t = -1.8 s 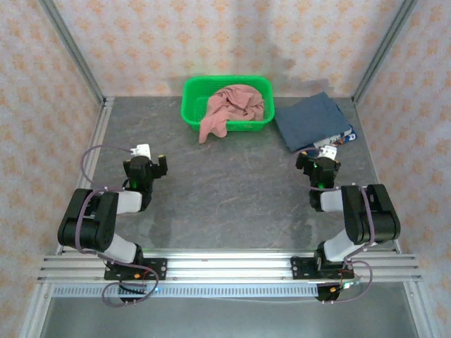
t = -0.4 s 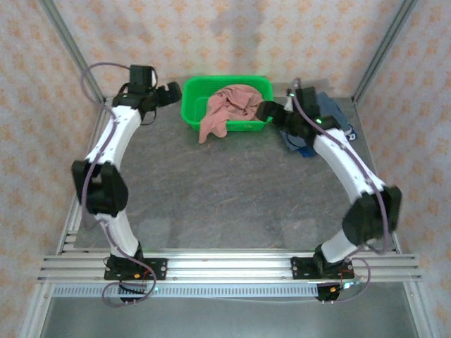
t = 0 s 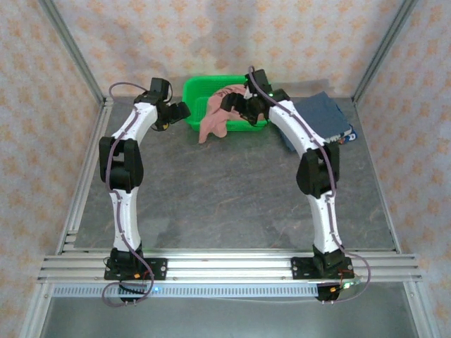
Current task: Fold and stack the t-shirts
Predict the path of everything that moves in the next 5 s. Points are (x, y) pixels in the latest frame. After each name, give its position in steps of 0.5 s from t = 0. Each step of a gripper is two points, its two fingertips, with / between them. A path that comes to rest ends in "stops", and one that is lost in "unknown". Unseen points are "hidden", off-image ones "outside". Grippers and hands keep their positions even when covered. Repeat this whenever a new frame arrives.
pink t-shirt: (231, 108) (229, 108) (226, 114) (235, 129) (245, 144) (254, 159) (247, 163) (247, 163) (247, 163) (247, 163) (246, 159)
green plastic basket: (228, 103) (227, 103) (228, 107) (193, 109) (158, 112) (123, 114) (127, 115) (133, 116) (137, 117) stops
robot's left gripper: (167, 124)/(185, 115) (174, 128)/(190, 119) (182, 130)/(190, 125) (149, 153)/(150, 151) (114, 178)/(114, 175) (126, 156)/(125, 153) (134, 149)/(132, 125) (174, 145)/(192, 133) (203, 169)/(217, 167) (203, 169)/(215, 167) (201, 161)/(210, 161)
robot's right gripper: (224, 108)/(241, 117) (219, 107)/(234, 116) (220, 119)/(220, 119) (239, 57)/(239, 57) (273, 92)/(274, 93) (265, 108)/(265, 108) (263, 102)/(272, 108) (273, 140)/(287, 149) (260, 191)/(273, 198) (253, 191)/(264, 198) (253, 191)/(261, 197)

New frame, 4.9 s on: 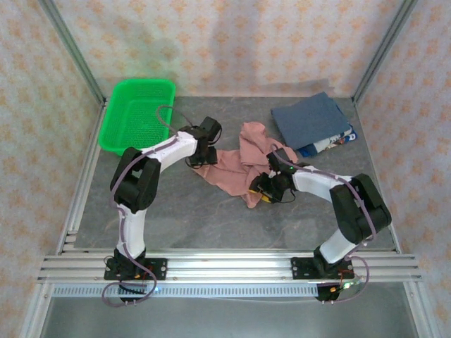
pink t-shirt: (247, 163) (241, 142) (236, 121) (230, 100) (238, 76) (247, 140) (261, 161) (271, 166) stops
robot's left gripper: (200, 162)/(211, 161) (201, 160)/(201, 160) (173, 108)/(173, 108) (162, 40)/(162, 40) (159, 25)/(159, 25) (194, 149)/(194, 149) (238, 193)/(238, 193) (245, 178)/(261, 174) (187, 177)/(203, 170) (194, 173)/(207, 167) (196, 170)/(206, 164)
robot's right gripper: (252, 191)/(262, 197) (255, 182)/(255, 182) (285, 119)/(285, 119) (299, 58)/(299, 58) (302, 31)/(302, 31) (308, 141)/(308, 141) (333, 159)/(333, 159) (342, 138)/(355, 149) (275, 187)/(291, 197) (269, 220)/(281, 230) (276, 224)/(280, 228)

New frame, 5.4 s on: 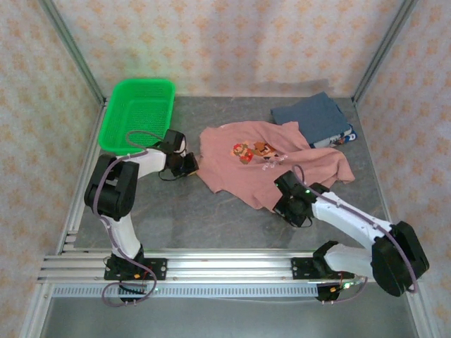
pink t-shirt: (271, 166) (272, 165) (274, 164) (278, 164) (276, 164) (276, 164) (276, 164) (272, 163) (255, 148) (230, 124) (231, 136)
robot's left gripper: (195, 169)/(197, 169) (195, 158)/(195, 158) (230, 151)/(230, 151) (234, 160)/(252, 159) (204, 171)/(217, 163) (214, 161)/(221, 152) (219, 163)/(224, 157) (220, 162)/(220, 162) (184, 110)/(184, 110) (117, 60)/(117, 60) (77, 62)/(77, 62)
robot's right gripper: (283, 215)/(284, 215) (288, 210)/(288, 210) (303, 205)/(303, 205) (306, 206)/(306, 206) (305, 204)/(305, 204) (305, 202)/(305, 202) (305, 202)/(305, 203) (305, 202)/(305, 202) (311, 148)/(311, 148) (343, 86)/(343, 86) (351, 90)/(351, 90)

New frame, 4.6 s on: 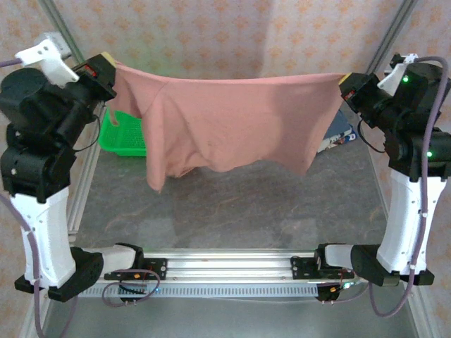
pink t-shirt: (225, 120) (232, 140) (240, 154) (249, 159) (252, 161) (252, 161) (252, 161) (252, 161) (251, 158) (250, 149) (251, 145)
robot's left gripper: (105, 56)/(105, 56) (78, 61)/(78, 61) (151, 61)/(151, 61) (186, 84)/(206, 78) (163, 64)/(188, 54) (177, 187)/(195, 179) (182, 201)/(196, 192) (185, 206)/(188, 204) (190, 186)/(190, 186) (186, 172)/(186, 172) (199, 143)/(202, 143)
robot's right gripper: (344, 80)/(344, 80) (354, 93)/(354, 93) (335, 101)/(335, 101) (314, 83)/(324, 92) (326, 100)/(344, 116) (315, 189)/(329, 205) (315, 196)/(325, 209) (318, 194)/(321, 198) (321, 191)/(321, 191) (324, 178)/(324, 178) (318, 152)/(319, 153)

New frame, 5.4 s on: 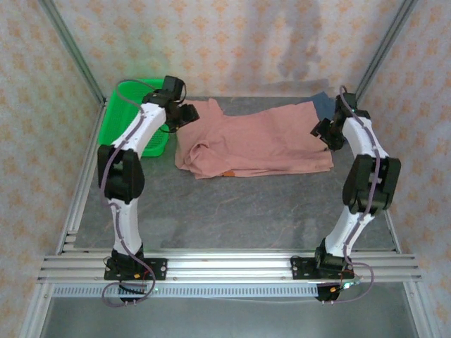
robot's left gripper: (181, 126)/(195, 119) (182, 158)/(194, 152) (192, 154)/(199, 153) (191, 149)/(191, 149) (197, 164)/(197, 164) (183, 172)/(183, 172) (168, 174)/(179, 166) (174, 206)/(185, 201) (178, 198)/(188, 194) (184, 194)/(184, 194) (189, 179)/(189, 179)
robot's right gripper: (315, 136)/(326, 144) (300, 157)/(313, 169) (297, 156)/(309, 168) (289, 164)/(301, 175) (288, 169)/(300, 180) (288, 166)/(300, 177) (289, 170)/(302, 181) (298, 169)/(310, 181) (306, 170)/(317, 183) (327, 169)/(335, 182) (333, 155)/(337, 164)

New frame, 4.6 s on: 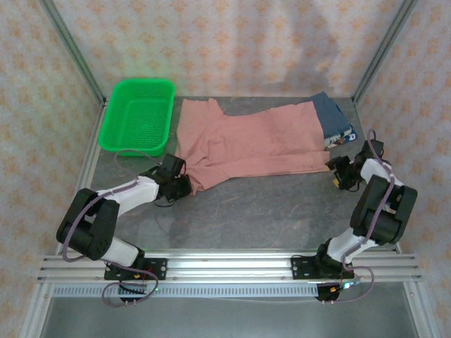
pink t-shirt: (248, 144) (248, 144) (248, 144) (248, 144) (248, 144) (248, 144) (249, 143) (249, 144) (249, 157) (244, 168) (242, 168)
robot's left gripper: (187, 190)/(187, 190) (188, 180)/(188, 180) (186, 180)/(186, 180) (184, 183)/(184, 183) (184, 184)/(184, 184) (184, 184)/(184, 184) (182, 185)/(182, 185) (171, 172)/(171, 172) (161, 198)/(161, 198) (143, 232)/(143, 232) (144, 229)/(144, 229)
robot's right gripper: (328, 168)/(334, 180) (332, 155)/(337, 164) (330, 158)/(334, 166) (328, 159)/(332, 167) (325, 165)/(327, 169) (328, 160)/(331, 166) (330, 164)/(330, 164) (342, 151)/(342, 151) (335, 195)/(335, 195) (341, 210)/(341, 210) (338, 212)/(338, 213)

